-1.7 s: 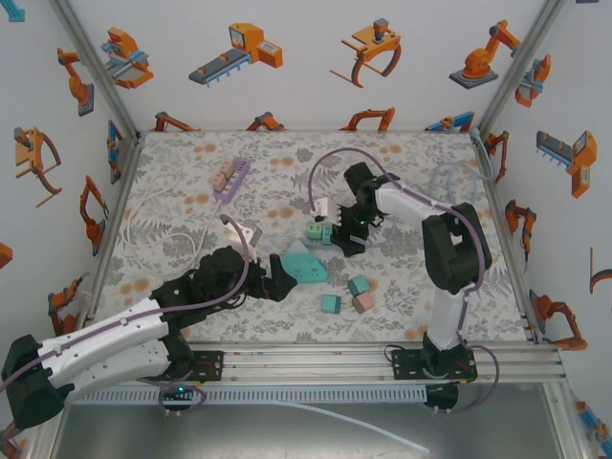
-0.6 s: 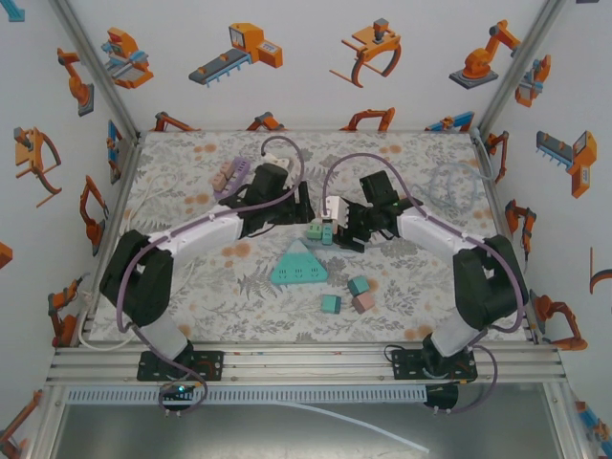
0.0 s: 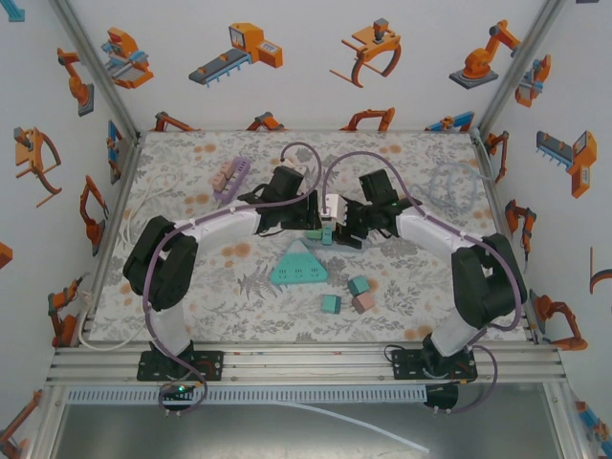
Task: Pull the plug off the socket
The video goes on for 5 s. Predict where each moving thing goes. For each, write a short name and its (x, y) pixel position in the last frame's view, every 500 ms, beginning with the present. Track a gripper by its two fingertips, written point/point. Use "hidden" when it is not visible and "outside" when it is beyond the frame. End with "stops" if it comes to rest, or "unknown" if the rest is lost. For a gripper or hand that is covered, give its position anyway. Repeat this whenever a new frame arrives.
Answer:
salmon pink plug: (339, 235) (339, 235) (339, 235) (339, 235) (339, 235) (340, 235) (341, 236) (341, 238) (339, 236) (336, 226) (337, 220)
robot's right gripper: (328, 237)/(331, 217) (328, 237)/(330, 218) (324, 237)/(325, 221) (328, 235)/(329, 224) (329, 236)/(330, 227) (329, 236)/(330, 226) (330, 236)/(332, 227) (330, 236)/(332, 227) (330, 238)/(331, 228) (322, 227)/(323, 217) (328, 209)/(334, 201)

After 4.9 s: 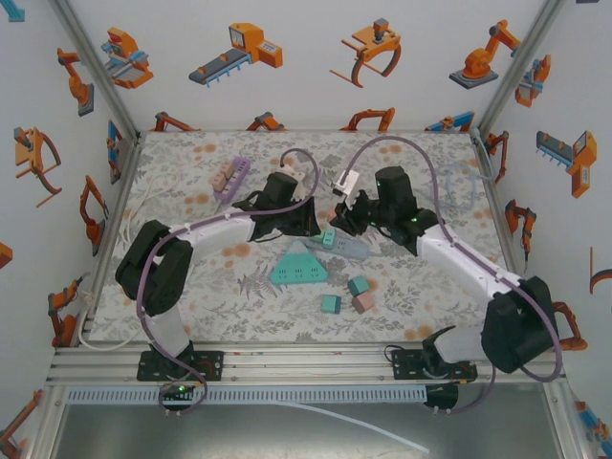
salmon pink plug: (335, 217) (354, 239) (373, 260) (380, 274) (380, 285) (380, 287) stops
robot's left gripper: (309, 219)/(321, 220) (300, 230)/(316, 231) (302, 227)/(319, 231) (308, 244)/(325, 265) (301, 238)/(322, 260) (297, 235)/(320, 256) (288, 232)/(314, 250) (270, 217)/(301, 221) (279, 204)/(309, 205) (291, 211)/(320, 212) (295, 217)/(321, 217)
robot's right gripper: (325, 212)/(331, 203) (347, 203)/(356, 201) (373, 231)/(381, 234) (386, 262)/(394, 267) (383, 269)/(391, 274) (384, 272)/(394, 279) (392, 267)/(406, 279) (372, 228)/(392, 225) (326, 231)/(334, 210) (320, 241)/(323, 223) (319, 240)/(322, 225)

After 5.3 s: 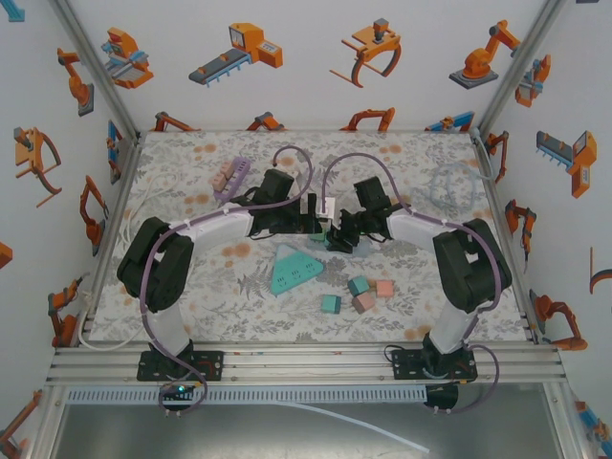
robot's right gripper: (320, 242)/(322, 227) (320, 240)/(321, 227) (319, 239)/(322, 226) (319, 239)/(322, 226) (319, 240)/(322, 227) (319, 239)/(323, 226) (321, 238)/(325, 226) (322, 231)/(327, 219) (337, 205)/(339, 203) (321, 232)/(337, 213) (317, 244)/(322, 224)

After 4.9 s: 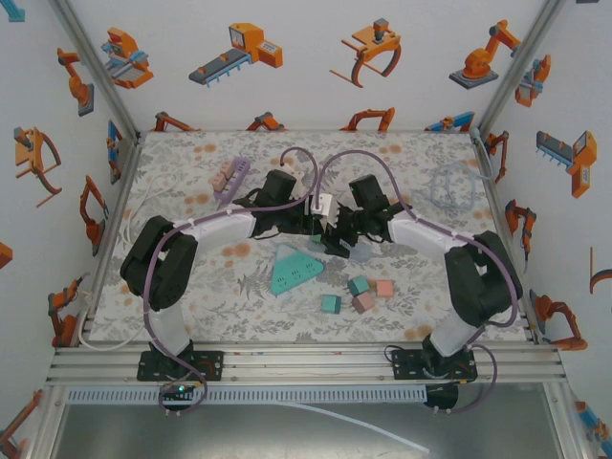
teal plug: (332, 238) (332, 238) (332, 238) (332, 238) (331, 233) (341, 226) (359, 236) (373, 253) (383, 270) stops
robot's left gripper: (305, 219)/(322, 220) (305, 219)/(322, 220) (305, 219)/(322, 220) (305, 219)/(322, 220) (305, 219)/(322, 221) (305, 219)/(323, 221) (300, 221)/(322, 224) (296, 216)/(322, 225) (290, 243)/(312, 260) (285, 243)/(308, 261) (281, 239)/(306, 255)
robot's right gripper: (317, 243)/(322, 223) (318, 245)/(320, 231) (317, 242)/(320, 230) (317, 241)/(320, 229) (319, 220)/(323, 207) (329, 220)/(336, 208) (367, 215)/(379, 217) (385, 241)/(396, 249) (390, 252)/(400, 262) (392, 254)/(401, 265) (399, 240)/(413, 254)

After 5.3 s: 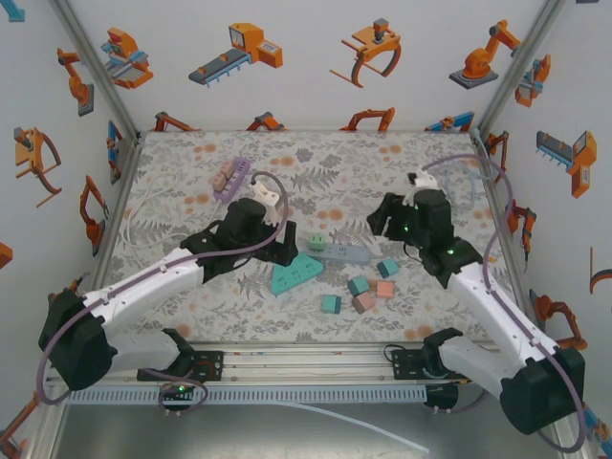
green plug: (317, 242) (317, 242) (317, 242) (317, 242) (317, 242) (317, 242) (317, 242) (316, 242) (315, 242) (315, 235) (326, 232)
robot's left gripper: (272, 228)/(298, 237) (271, 209)/(293, 209) (285, 222)/(303, 221) (292, 232)/(309, 232) (295, 232)/(310, 233) stops
robot's right gripper: (377, 203)/(394, 206) (319, 237)/(324, 219) (308, 245)/(309, 230) (308, 244)/(308, 234) (308, 245)/(308, 234) (305, 246)/(305, 235) (305, 245)/(305, 235) (305, 243)/(306, 233) (303, 247)/(304, 236) (302, 242)/(303, 232) (301, 226)/(303, 215)

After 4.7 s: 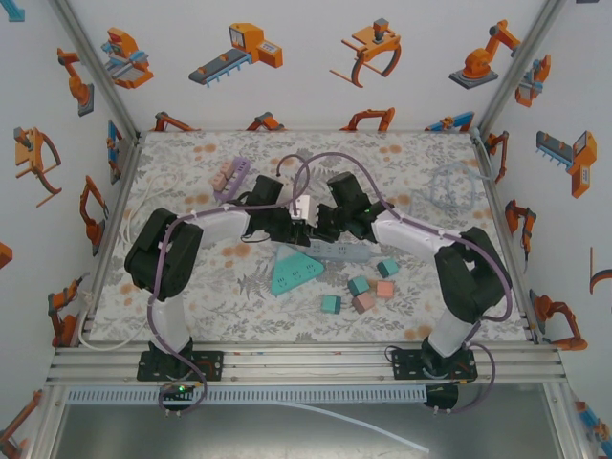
green plug: (315, 230) (334, 233) (351, 241) (357, 262) (358, 270) stops
purple power strip with pink plugs: (231, 180) (231, 180) (231, 180) (231, 180) (231, 180) (231, 180) (231, 180) (231, 180) (242, 185) (268, 198) (294, 212)
robot's left gripper: (299, 233)/(312, 235) (296, 233)/(309, 235) (293, 229)/(310, 232) (276, 235)/(295, 245) (243, 230)/(268, 240) (222, 230)/(249, 233) (207, 167)/(235, 166) (226, 154)/(254, 162) (233, 169)/(245, 174) (260, 177)/(270, 185) (310, 201)/(314, 215)
robot's right gripper: (300, 232)/(301, 221) (311, 218)/(315, 208) (354, 230)/(363, 229) (362, 251)/(370, 254) (360, 251)/(372, 256) (374, 242)/(388, 247) (324, 234)/(348, 224) (309, 247)/(331, 229) (306, 250)/(327, 232) (309, 246)/(331, 228) (315, 251)/(337, 233)

